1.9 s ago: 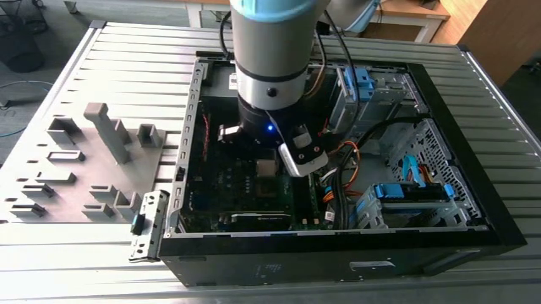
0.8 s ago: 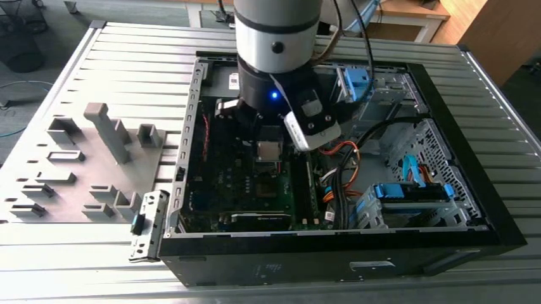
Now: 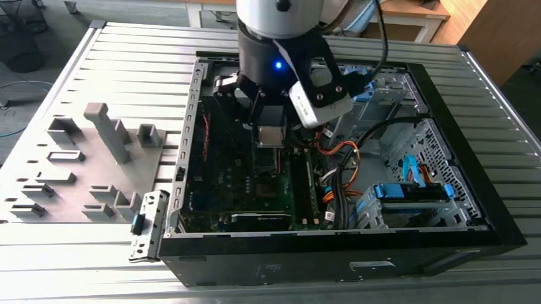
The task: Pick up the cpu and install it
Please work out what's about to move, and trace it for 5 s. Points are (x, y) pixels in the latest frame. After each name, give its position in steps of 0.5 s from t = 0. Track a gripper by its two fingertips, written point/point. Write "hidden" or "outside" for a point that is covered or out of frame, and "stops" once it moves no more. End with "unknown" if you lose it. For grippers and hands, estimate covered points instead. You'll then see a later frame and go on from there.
square silver CPU chip: (270, 137) (272, 125) (274, 113) (275, 102) (276, 95) (276, 96) (276, 97) stops
gripper: (287, 140)/(261, 140) (288, 129)/(261, 130) (290, 118)/(262, 118) (293, 101)/(262, 102) stops

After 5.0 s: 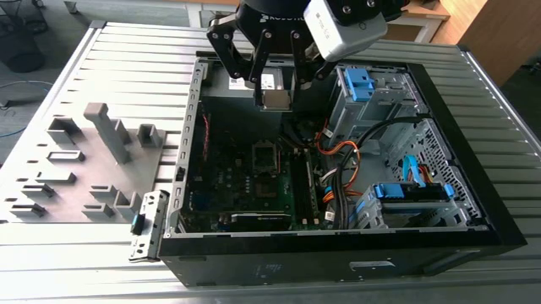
square silver CPU chip: (276, 101) (276, 103) (275, 106) (275, 109) (274, 112) (274, 114) (273, 116) (273, 119) (272, 123) (272, 126) (271, 130)
gripper: (293, 101)/(262, 102) (293, 102)/(262, 103) (292, 107)/(262, 107) (292, 112)/(262, 112) (291, 115)/(262, 116) (291, 115)/(262, 116) (291, 117)/(262, 118) (290, 121)/(261, 121) (289, 125)/(261, 125) (289, 128)/(261, 129) (288, 131)/(261, 132)

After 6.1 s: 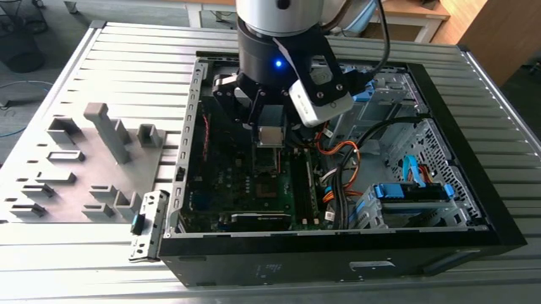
square silver CPU chip: (270, 137) (270, 137) (270, 138) (270, 139) (270, 140) (270, 142) (269, 145) (269, 147) stops
gripper: (287, 138)/(261, 138) (287, 139)/(260, 140) (287, 139)/(260, 140) (287, 139)/(260, 140) (287, 140)/(260, 141) (286, 143)/(260, 144) (286, 146)/(260, 146) stops

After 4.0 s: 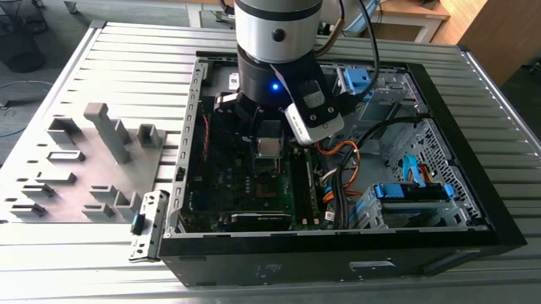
square silver CPU chip: (269, 148) (269, 149) (268, 150) (268, 151) (268, 152) (268, 153) (267, 154) (267, 157) (266, 160) (265, 163) (265, 165)
gripper: (285, 149)/(260, 149) (285, 149)/(260, 150) (285, 149)/(260, 150) (285, 151)/(260, 151) (284, 154)/(260, 154) (284, 155)/(260, 155) (284, 155)/(260, 155) (284, 158)/(260, 158) (283, 161)/(259, 162) (282, 164)/(258, 164) (281, 166)/(258, 166)

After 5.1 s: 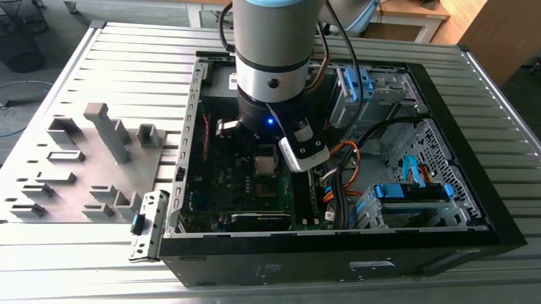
square silver CPU chip: (265, 165) (264, 167) (264, 167) (264, 167) (264, 169) (265, 171) (266, 173) (266, 175) (266, 177) stops
gripper: (281, 167)/(258, 167) (280, 169)/(257, 169) (280, 169)/(257, 170) (279, 169)/(257, 169) (279, 171)/(257, 171) (279, 173)/(257, 173) (281, 174)/(259, 175) (282, 176)/(260, 176) (282, 180)/(260, 180) stops

